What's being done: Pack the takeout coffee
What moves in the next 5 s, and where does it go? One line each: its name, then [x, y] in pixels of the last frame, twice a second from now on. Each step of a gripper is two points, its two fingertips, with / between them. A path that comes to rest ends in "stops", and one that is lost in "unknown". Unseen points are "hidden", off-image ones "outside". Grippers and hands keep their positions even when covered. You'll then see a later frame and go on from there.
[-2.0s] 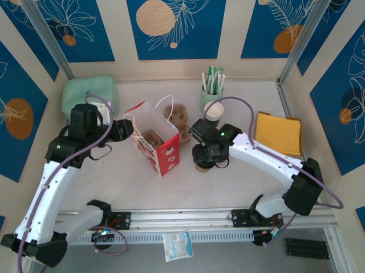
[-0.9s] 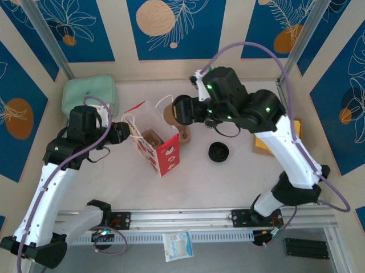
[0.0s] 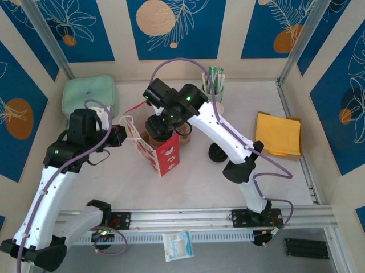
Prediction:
brown coffee cup with black lid: [158, 136] [157, 141] [158, 144] hidden hidden hidden hidden hidden hidden hidden hidden
robot's right gripper: [154, 131]/[168, 124] [154, 138]/[166, 131] [154, 141]/[166, 134] [153, 145]/[165, 137] [155, 147]/[166, 138] [157, 150]/[167, 142] stops

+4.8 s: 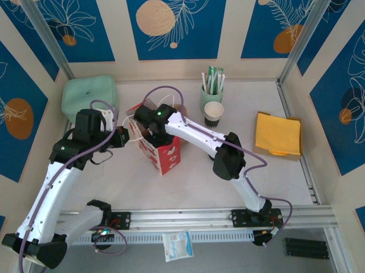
robot's left gripper: [128, 133]/[128, 133] [128, 133]/[128, 133] [128, 133]/[128, 133] [128, 134]/[128, 134] [128, 134]/[128, 134] [128, 134]/[128, 134] [128, 134]/[129, 134] [124, 132]/[130, 131] [118, 126]/[130, 125] [113, 120]/[129, 118] [117, 107]/[135, 105]
robot's right gripper: [157, 149]/[168, 142] [157, 149]/[169, 142] [154, 148]/[169, 140] [150, 146]/[169, 136] [146, 140]/[165, 130] [145, 138]/[162, 129] [147, 142]/[162, 132] [151, 143]/[166, 132] [155, 140]/[171, 130] [162, 133]/[179, 123] [192, 107]/[209, 104]

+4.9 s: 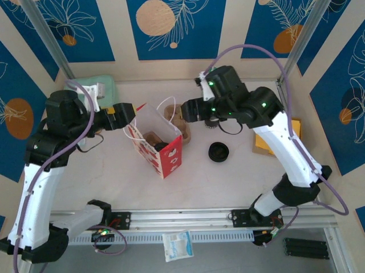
white wrapped straw: hidden [220, 88] [220, 88] [220, 88] [220, 88] [220, 88] [220, 88] [221, 87] [222, 81] [210, 76] [196, 70]
robot's left gripper: [115, 109]/[134, 107] [130, 96]/[148, 93] [158, 84]/[176, 83] [165, 82]/[184, 83] [166, 82]/[184, 83] [166, 82]/[184, 83] [166, 82]/[185, 83] [167, 83]/[186, 84] [168, 84]/[186, 85] [165, 86]/[184, 88] [145, 94]/[166, 95]
robot's right gripper: [185, 111]/[203, 107] [222, 88]/[236, 94] [231, 79]/[237, 84] [226, 71]/[231, 76] [221, 73]/[226, 77] [222, 75]/[225, 77] [223, 78]/[223, 78] [225, 75]/[225, 75] [227, 65]/[228, 65] [229, 50]/[229, 50] [208, 47]/[209, 47]

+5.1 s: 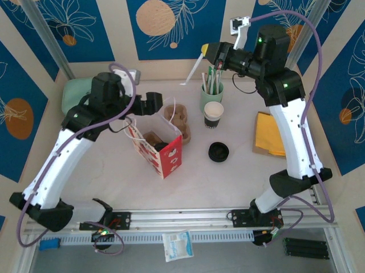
white wrapped straw: [193, 69] [167, 93] [162, 110] [156, 128] [152, 140] [152, 139] stops
robot's left gripper: [138, 96]/[160, 97] [112, 106]/[135, 104] [110, 110]/[133, 108] [112, 111]/[134, 109] [113, 110]/[135, 109] [114, 110]/[137, 108] [115, 107]/[137, 105] [115, 108]/[137, 106] [115, 108]/[137, 106] [118, 107]/[140, 105] [147, 95]/[168, 97]
robot's right gripper: [203, 48]/[204, 48] [175, 70]/[175, 70] [152, 103]/[152, 103] [144, 125]/[144, 125] [143, 129]/[144, 128] [140, 128]/[148, 124] [141, 122]/[151, 118] [138, 126]/[148, 121] [142, 127]/[152, 123] [146, 117]/[156, 113] [212, 106]/[223, 108]

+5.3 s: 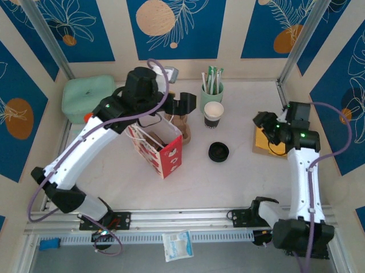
cardboard tray of yellow napkins: [277, 136] [277, 136] [277, 136] [277, 136] [277, 136] [277, 136] [267, 133] [257, 129] [251, 127] stops
yellow napkin: [278, 134] [278, 134] [278, 134] [278, 134] [278, 134] [278, 134] [267, 131] [257, 128] [250, 126] stops
robot's left gripper: [175, 95]/[195, 100] [187, 98]/[206, 103] [190, 100]/[209, 105] [190, 100]/[209, 105] [188, 100]/[207, 105] [188, 99]/[208, 104] [189, 99]/[208, 104] [189, 99]/[208, 104] [196, 98]/[215, 104] [211, 113]/[231, 122] [216, 118]/[235, 127]
robot's right gripper: [256, 121]/[264, 129] [273, 126]/[277, 137] [260, 109]/[264, 119] [240, 110]/[245, 119] [225, 107]/[231, 115] [264, 108]/[269, 118] [245, 116]/[251, 126] [226, 110]/[231, 119] [252, 111]/[256, 121] [259, 135]/[262, 146] [252, 137]/[255, 145]

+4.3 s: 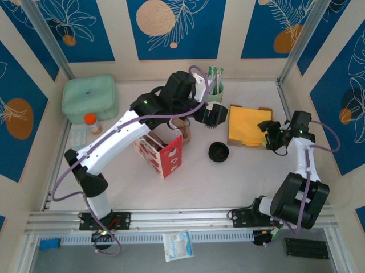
yellow napkin: [250, 126] [250, 126] [250, 126] [250, 126] [250, 126] [249, 122] [247, 113] [245, 103] [221, 97] [174, 101] [161, 105]
robot's left gripper: [207, 106]/[226, 114] [214, 117]/[234, 126] [216, 119]/[235, 128] [216, 119]/[235, 128] [216, 119]/[235, 128] [217, 118]/[236, 127] [215, 114]/[234, 123] [197, 99]/[217, 105] [147, 80]/[170, 82] [111, 88]/[135, 85] [96, 93]/[120, 89]
robot's right gripper: [258, 128]/[262, 139] [255, 138]/[258, 146] [249, 138]/[252, 146] [249, 139]/[251, 146] [250, 140]/[251, 145] [252, 141]/[252, 141] [263, 115]/[263, 115] [254, 93]/[254, 93] [229, 82]/[229, 82] [175, 90]/[175, 90] [148, 96]/[149, 96]

